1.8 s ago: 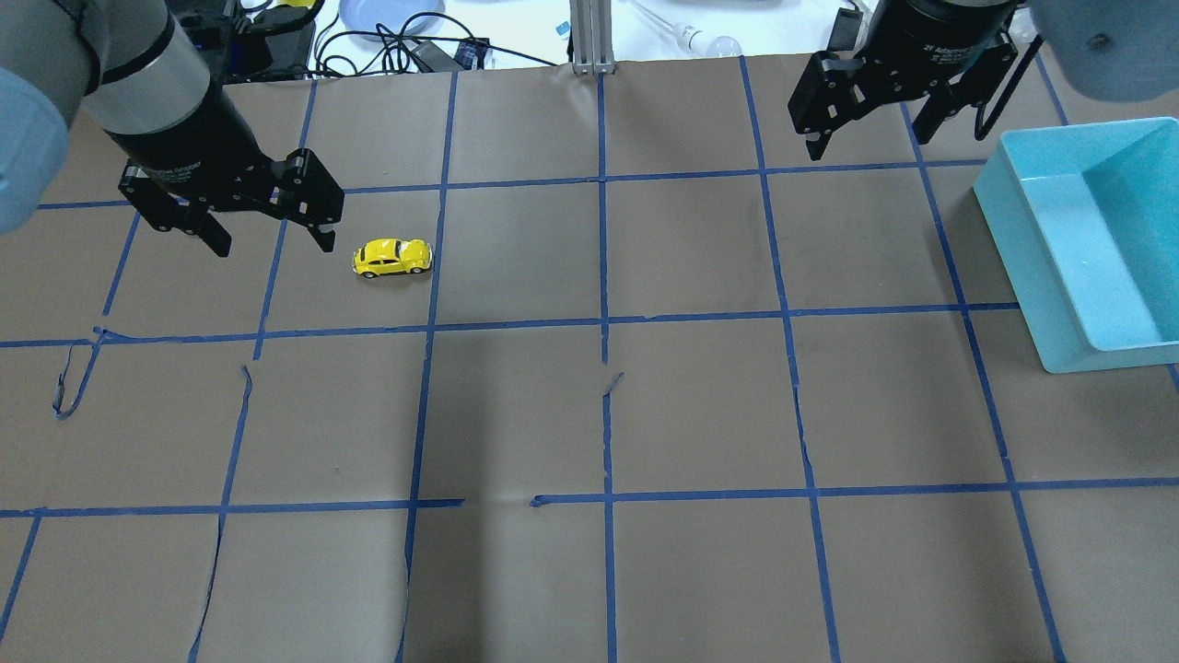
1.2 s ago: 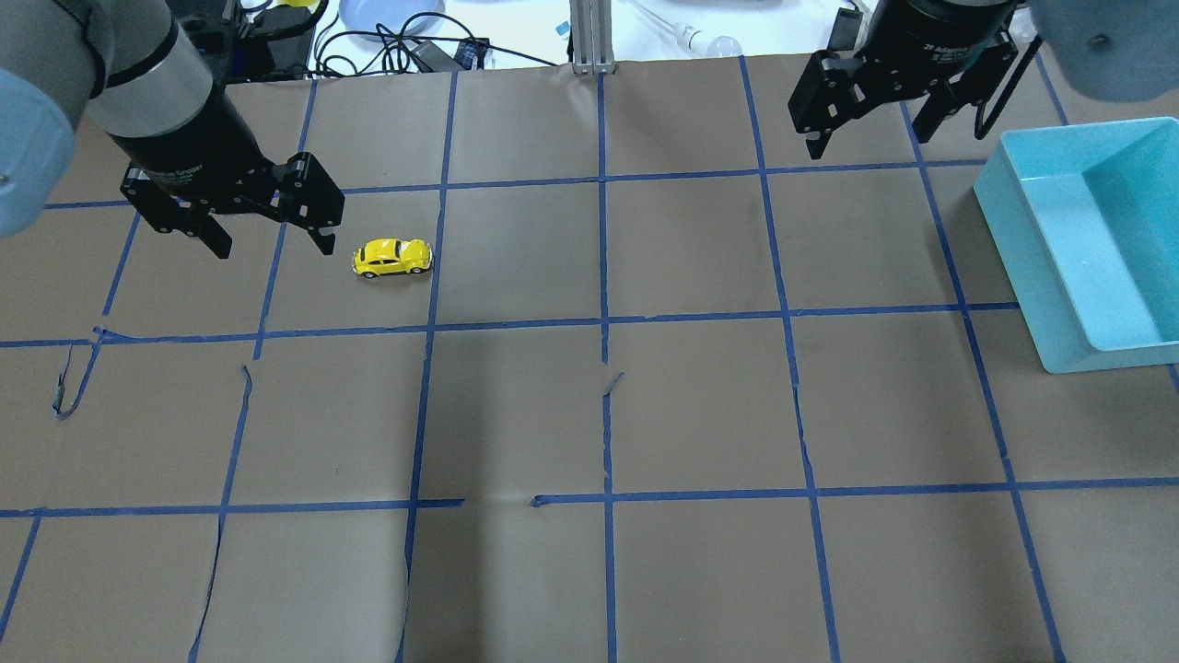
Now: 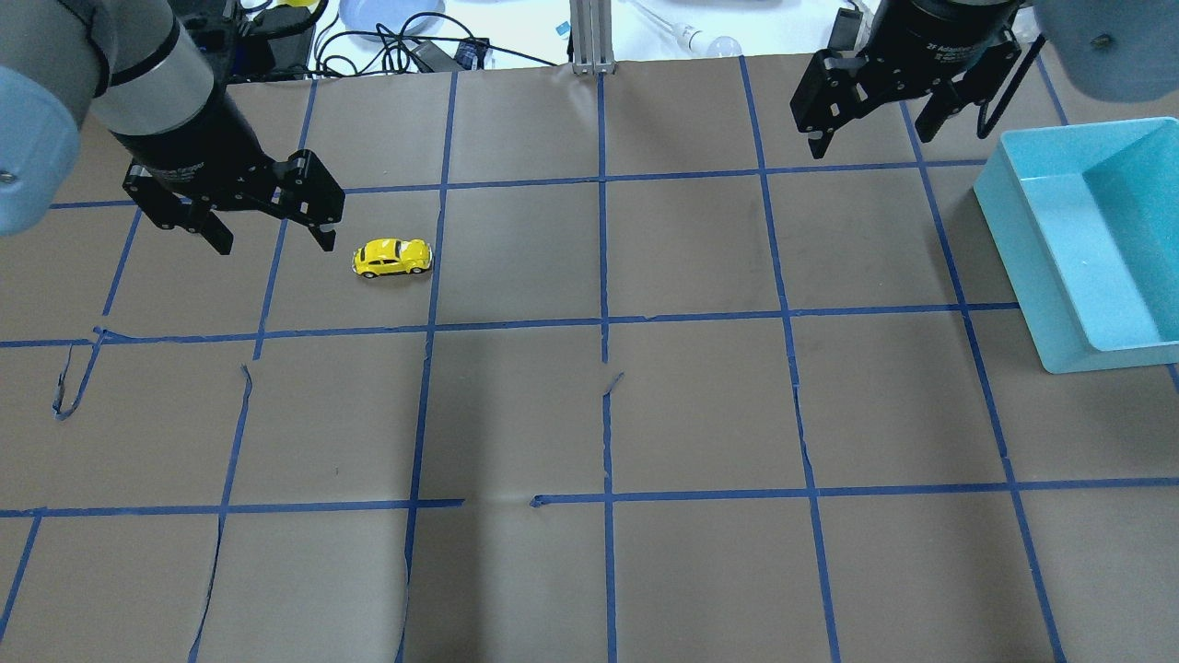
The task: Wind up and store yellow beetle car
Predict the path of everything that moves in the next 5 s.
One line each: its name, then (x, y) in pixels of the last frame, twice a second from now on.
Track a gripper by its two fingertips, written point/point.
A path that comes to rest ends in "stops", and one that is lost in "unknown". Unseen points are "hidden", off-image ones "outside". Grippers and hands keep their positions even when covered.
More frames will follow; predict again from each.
robot's left gripper: (235, 248)/(328, 243) (235, 247)/(328, 241) (239, 251)/(331, 246) (239, 240)/(328, 231) (254, 242)/(334, 203) (283, 258)/(333, 199) (325, 250)/(346, 190) (353, 264)/(367, 209) (369, 281)/(379, 229) stops

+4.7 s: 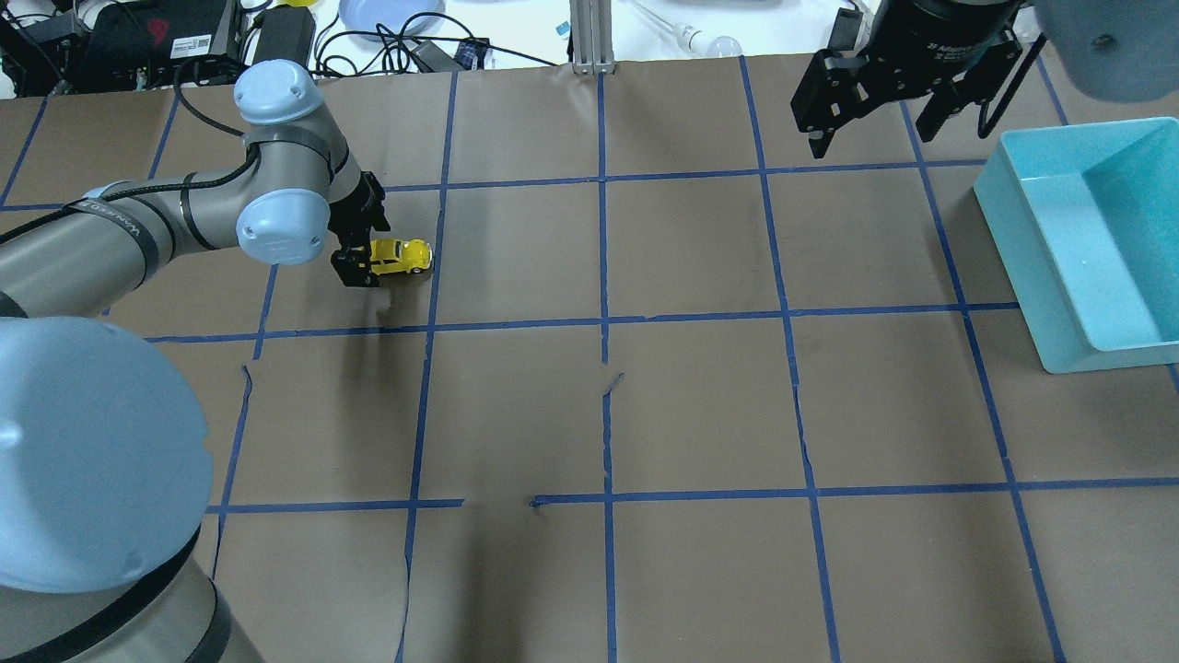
yellow beetle toy car: (392, 258) (397, 256) (413, 238) (442, 240) (447, 250) (437, 258) (412, 260) (372, 261) (329, 263) (316, 266) (439, 269)
robot's left gripper: (375, 284)/(384, 233) (379, 273)/(384, 246) (398, 250)/(401, 224) (431, 251)/(433, 225) (437, 262)/(440, 236) (423, 270)/(426, 246) (404, 267)/(408, 243) (358, 269)/(364, 244) (312, 274)/(320, 250) (272, 276)/(283, 245) (259, 259)/(278, 206)

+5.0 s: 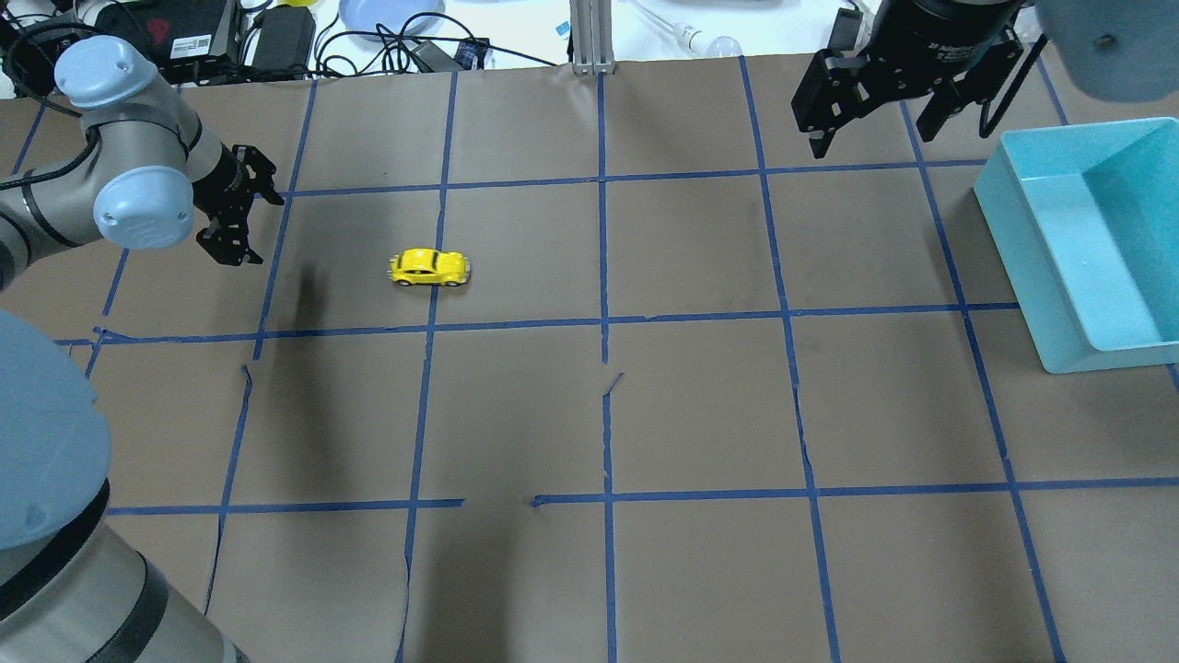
yellow beetle toy car: (429, 269) (615, 276) (800, 284) (941, 289) stops
robot's left gripper: (260, 261)/(278, 208) (246, 214)/(286, 160) (235, 182)/(297, 135) (201, 182)/(282, 147) (190, 190)/(286, 166) (211, 192)/(309, 178) (218, 197)/(315, 189) (220, 202)/(316, 197) (223, 217)/(319, 211) stops
robot's right gripper: (820, 147)/(919, 134) (821, 147)/(920, 134) (820, 148)/(919, 134) (817, 149)/(915, 135) (821, 165)/(909, 141) (887, 206)/(935, 159) (950, 236)/(952, 183) (952, 260)/(929, 205) (971, 292)/(943, 238) (966, 317)/(941, 263) (952, 312)/(933, 265)

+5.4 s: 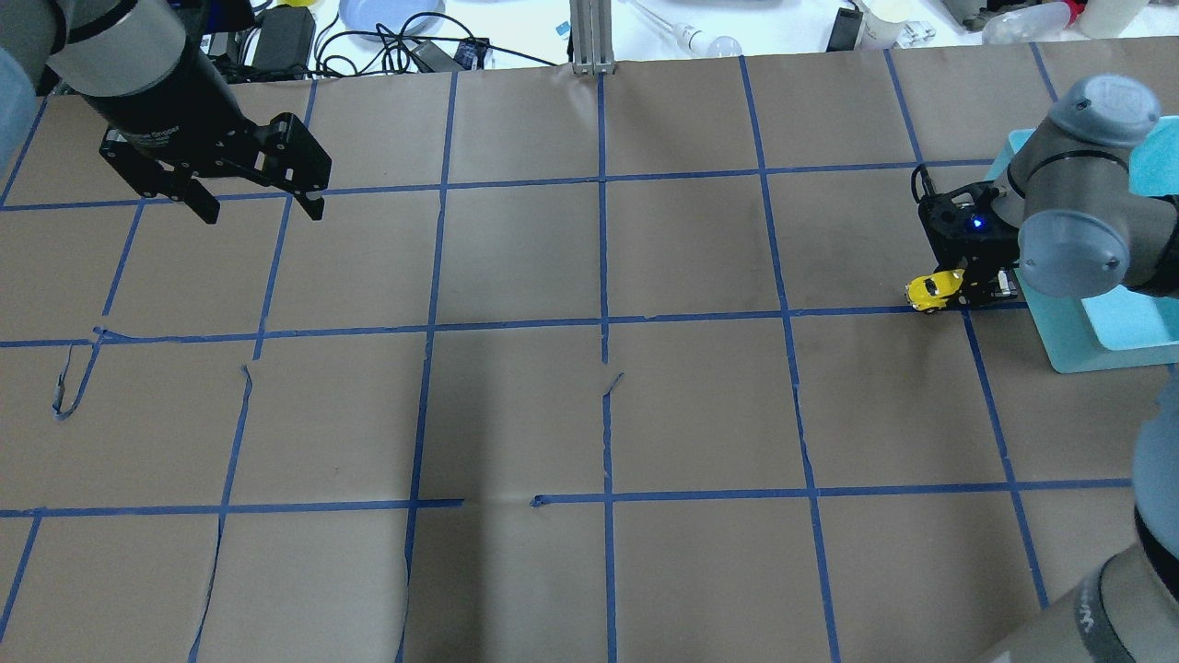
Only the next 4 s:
yellow beetle toy car: (945, 287) (1023, 262) (1101, 237) (1126, 231) (1104, 244) (1102, 254) stops
robot's right gripper: (951, 302)/(941, 275) (1012, 255)/(1001, 226) (1135, 228)/(1123, 199) (1135, 247)/(1123, 220) (1114, 258)/(1102, 231) (1141, 260)/(1116, 205) (1121, 230)/(1103, 170) (927, 197)/(957, 139) (782, 178)/(856, 143)

